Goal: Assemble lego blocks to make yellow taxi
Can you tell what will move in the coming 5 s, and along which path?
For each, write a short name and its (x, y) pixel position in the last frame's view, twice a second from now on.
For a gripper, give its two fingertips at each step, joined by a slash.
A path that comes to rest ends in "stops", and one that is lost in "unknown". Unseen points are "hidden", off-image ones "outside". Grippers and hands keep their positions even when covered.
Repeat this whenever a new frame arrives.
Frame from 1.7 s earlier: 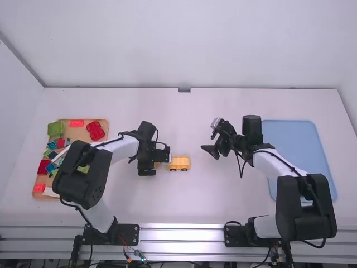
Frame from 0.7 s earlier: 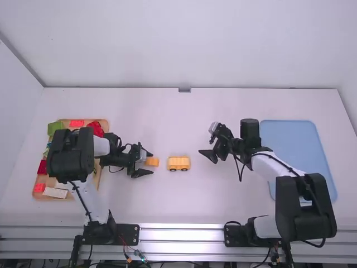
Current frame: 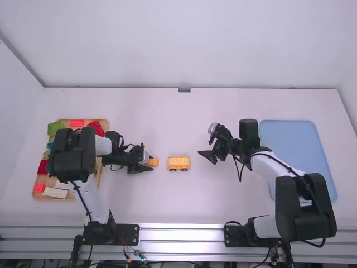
small yellow lego block: (152, 162) (152, 163) (153, 162) (156, 158) (161, 156) (169, 158) (177, 160) (178, 161) stops
robot's left gripper: (154, 159)/(153, 169) (153, 161)/(153, 166) (154, 160)/(153, 165) (155, 158)/(154, 163) (165, 153)/(164, 159) (173, 155)/(174, 159) (179, 158)/(179, 163) (179, 158)/(179, 163) (179, 159)/(179, 163) stops
robot's right gripper: (198, 151)/(208, 132) (198, 152)/(208, 133) (198, 151)/(207, 132) (188, 164)/(193, 145) (185, 170)/(187, 150) (180, 172)/(181, 151) (179, 172)/(180, 152) (178, 170)/(179, 157) stops

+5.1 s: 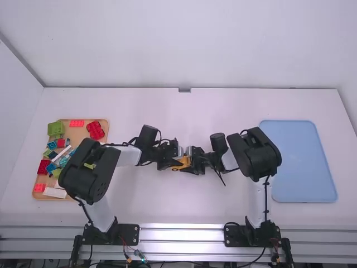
small yellow lego block: (181, 161) (180, 162) (179, 162) (178, 161) (178, 161) (179, 160) (179, 160) (179, 160) (179, 160) (202, 148) (230, 132)
yellow lego car with wheels: (181, 163) (180, 164) (180, 164) (178, 164) (178, 164) (179, 163) (180, 163) (180, 163) (179, 163) (202, 151) (231, 135)
robot's left gripper: (182, 158)/(182, 164) (182, 158)/(182, 163) (181, 159)/(181, 165) (174, 154)/(174, 174) (152, 138)/(158, 157) (131, 129)/(147, 140) (109, 128)/(131, 130) (109, 128)/(132, 132) (103, 128)/(128, 132) stops
robot's right gripper: (180, 169)/(180, 157) (180, 169)/(180, 157) (179, 170)/(179, 158) (178, 170)/(178, 158) (179, 172)/(179, 154) (186, 169)/(192, 150) (200, 154)/(216, 138) (190, 171)/(195, 150) (178, 169)/(177, 149) (172, 170)/(172, 158) (205, 149)/(210, 138)

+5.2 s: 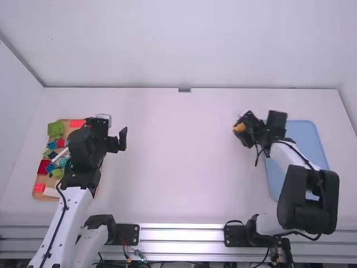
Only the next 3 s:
small yellow lego block: (242, 126) (267, 151) (283, 166) hidden hidden (284, 162) (284, 162)
yellow lego car with wheels: (242, 129) (267, 152) (282, 166) hidden hidden (283, 164) (283, 164)
robot's left gripper: (101, 124)/(126, 128) (100, 121)/(125, 125) (99, 119)/(124, 122) (96, 123)/(121, 125) (106, 146)/(122, 147) (111, 153)/(118, 154) (114, 153)/(115, 153)
robot's right gripper: (239, 131)/(249, 123) (276, 151)/(289, 153) (269, 148)/(292, 152) (262, 128)/(287, 129) (247, 137)/(264, 137) (247, 159)/(254, 159) (253, 156)/(254, 156)

